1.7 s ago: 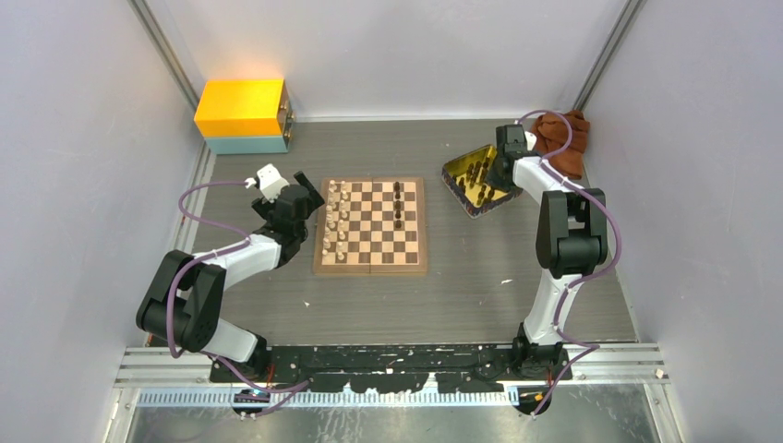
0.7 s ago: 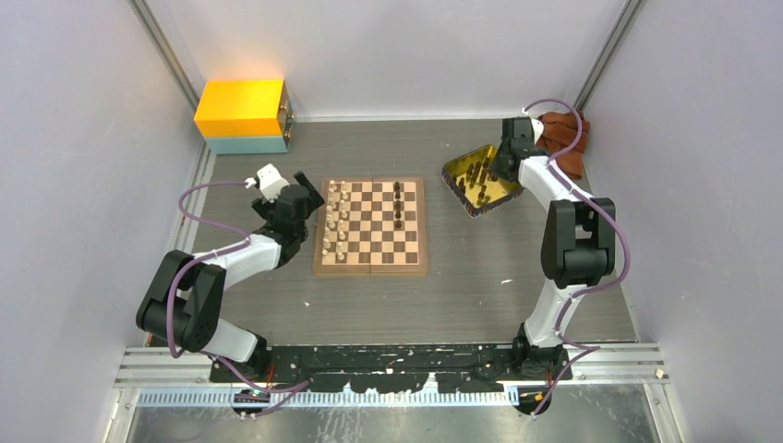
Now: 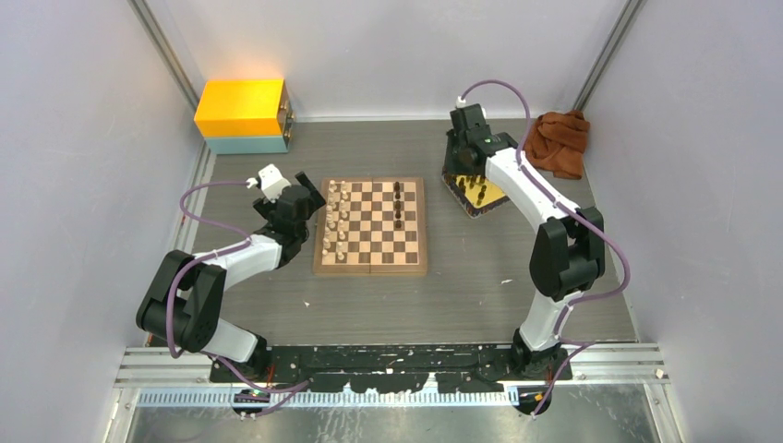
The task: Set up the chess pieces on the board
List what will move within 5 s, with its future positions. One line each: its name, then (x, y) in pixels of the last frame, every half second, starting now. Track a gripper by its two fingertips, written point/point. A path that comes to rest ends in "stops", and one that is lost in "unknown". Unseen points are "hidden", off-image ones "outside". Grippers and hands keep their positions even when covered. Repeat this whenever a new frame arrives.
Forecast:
dark chess piece: (454, 175) (441, 188) (429, 201) (419, 212) (412, 218) stops
robot's right gripper: (450, 169)/(455, 170) (435, 183)/(441, 183) (424, 198)/(430, 198) (414, 211)/(420, 210) (410, 215)/(415, 214) (408, 218)/(413, 217) (406, 217)/(412, 216) (406, 217)/(412, 216) (406, 217)/(412, 216) stops

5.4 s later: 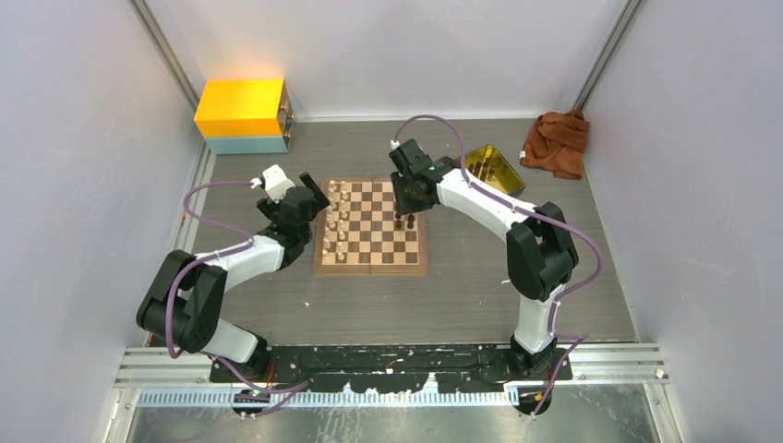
robot's left gripper: (287, 207)/(316, 190) (287, 207)/(316, 190) (287, 207)/(316, 190) (288, 206)/(317, 189) (289, 194)/(318, 177) (294, 160)/(323, 143) (283, 152)/(312, 134) (283, 149)/(313, 131) (286, 143)/(315, 126) stops
robot's right gripper: (403, 212)/(414, 210) (429, 175)/(442, 175) (472, 161)/(487, 164) (478, 174)/(492, 178) (483, 170)/(496, 174) (482, 166)/(496, 171) (485, 161)/(501, 166) (488, 178)/(504, 184) (489, 175)/(504, 181) (484, 177)/(499, 182) (478, 182)/(493, 187)

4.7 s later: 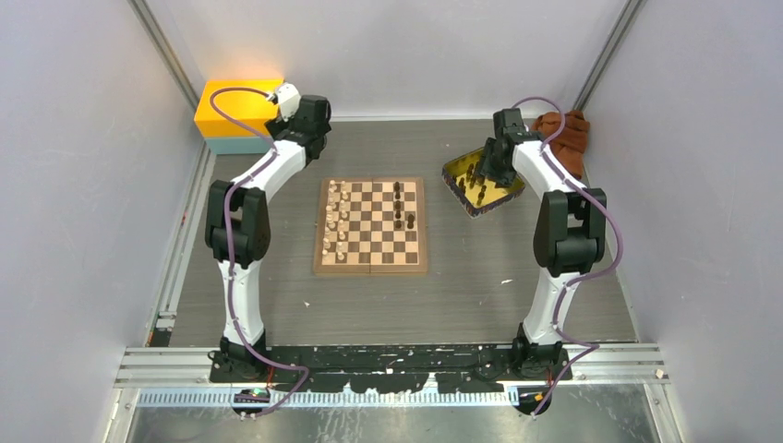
dark chess piece: (482, 192) (482, 192) (481, 192) (481, 191) (481, 191) (483, 179) (448, 178) (426, 187) (420, 199) (416, 204) (412, 208)
robot's right gripper: (480, 180)/(495, 186) (476, 183)/(491, 188) (477, 185)/(488, 189) (480, 186)/(484, 187) (480, 186)/(484, 187) (482, 175)/(486, 176) (450, 165)/(454, 166) (421, 184)/(426, 184) (419, 199)/(423, 198) (413, 199)/(418, 199) (410, 204)/(414, 203)

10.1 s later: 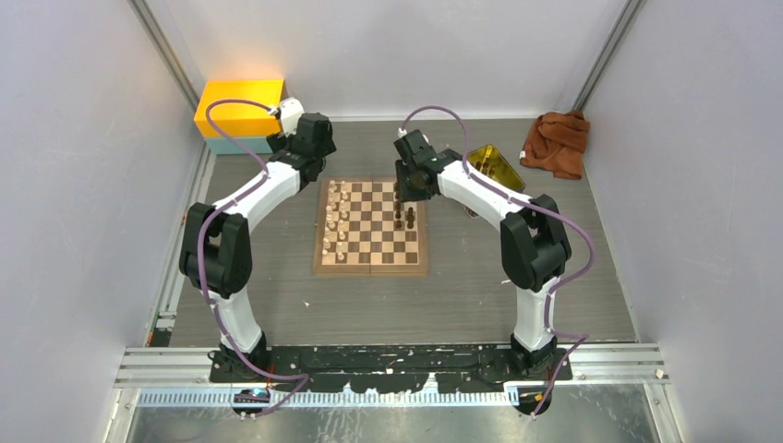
robot's right gripper: (403, 199)/(412, 198) (433, 161)/(447, 162) (474, 162)/(487, 166) (474, 168)/(486, 172) (470, 157)/(482, 161) (469, 162)/(480, 165) (468, 163)/(478, 165) (468, 165)/(475, 167) (470, 166)/(473, 167) (470, 163)/(474, 164) (471, 156)/(475, 157)

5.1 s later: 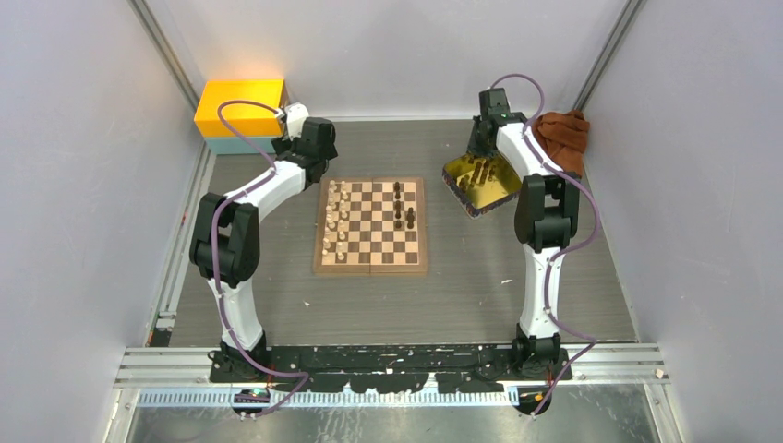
dark chess piece: (471, 158) (453, 151) (420, 172) (415, 192) (412, 201) stops
robot's right gripper: (471, 156)/(475, 157) (452, 149)/(456, 149) (417, 170)/(421, 170) (413, 191)/(417, 191) (412, 198)/(416, 198) (409, 194)/(413, 194) (408, 197)/(412, 196) (407, 199)/(411, 198) (408, 200)/(411, 199) (405, 200)/(413, 199) (402, 189)/(410, 187)

